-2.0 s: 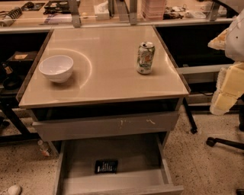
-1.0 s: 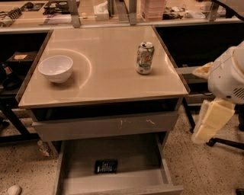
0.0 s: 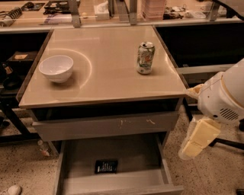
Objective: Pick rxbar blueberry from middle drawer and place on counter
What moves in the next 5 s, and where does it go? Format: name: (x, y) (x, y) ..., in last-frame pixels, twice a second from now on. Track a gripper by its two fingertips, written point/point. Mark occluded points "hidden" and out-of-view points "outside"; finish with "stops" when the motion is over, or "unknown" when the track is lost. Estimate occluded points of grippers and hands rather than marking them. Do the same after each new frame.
robot gripper with yellow fingers: (185, 92)/(184, 157) (171, 112)/(168, 177) (156, 126)/(152, 186) (155, 126)/(150, 184) (150, 126)/(143, 180) (148, 126)/(141, 177) (145, 131)/(138, 181) (138, 137)/(131, 185) (132, 142)/(125, 188) (130, 143)/(122, 188) (127, 144)/(117, 185)

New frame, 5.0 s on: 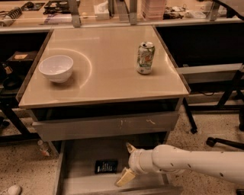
robot gripper with yellow fingers: (127, 144)/(117, 185) (123, 142)/(114, 183) (119, 142)/(111, 182) (117, 142)/(110, 183) (115, 144)/(109, 183) (112, 146)/(106, 184) (111, 148)/(105, 185) (110, 151)/(105, 183) (107, 157)/(103, 174) (106, 159)/(104, 172) (106, 160)/(104, 173)

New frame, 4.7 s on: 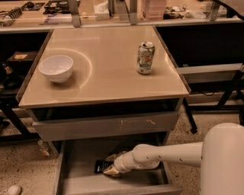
dark blue snack bar: (106, 167) (106, 168) (107, 168) (108, 169) (111, 171) (112, 169) (114, 163) (116, 157) (120, 148) (125, 136) (125, 125)
robot gripper with yellow fingers: (106, 159)/(104, 172) (106, 160)/(103, 173) (107, 161)/(104, 174) (110, 162)/(106, 175) (113, 164)/(108, 178) (113, 162)/(108, 177) (116, 156)/(110, 170) (118, 149)/(112, 164) (122, 141)/(115, 156) (127, 129)/(119, 144) (128, 117)/(120, 133)

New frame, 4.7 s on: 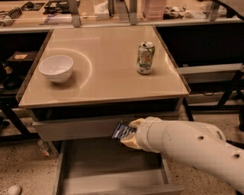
dark blue snack bar: (126, 133) (125, 122) (123, 111) (121, 101) (116, 90) (112, 80) (109, 73) (110, 68) (107, 69) (100, 75) (97, 80)
robot gripper with yellow fingers: (129, 125)/(121, 141) (128, 113)/(119, 130) (127, 101)/(117, 119) (125, 90)/(115, 108) (120, 80)/(111, 98) (116, 69)/(107, 87) (112, 63)/(104, 79) (111, 59)/(105, 74) (109, 59)/(102, 74) (102, 65)/(96, 79) (99, 70)/(93, 83)

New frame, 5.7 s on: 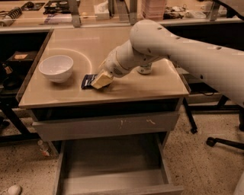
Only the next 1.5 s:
robot gripper with yellow fingers: (98, 71)/(92, 85) (101, 65)/(93, 89) (104, 59)/(94, 92) (106, 54)/(95, 95)

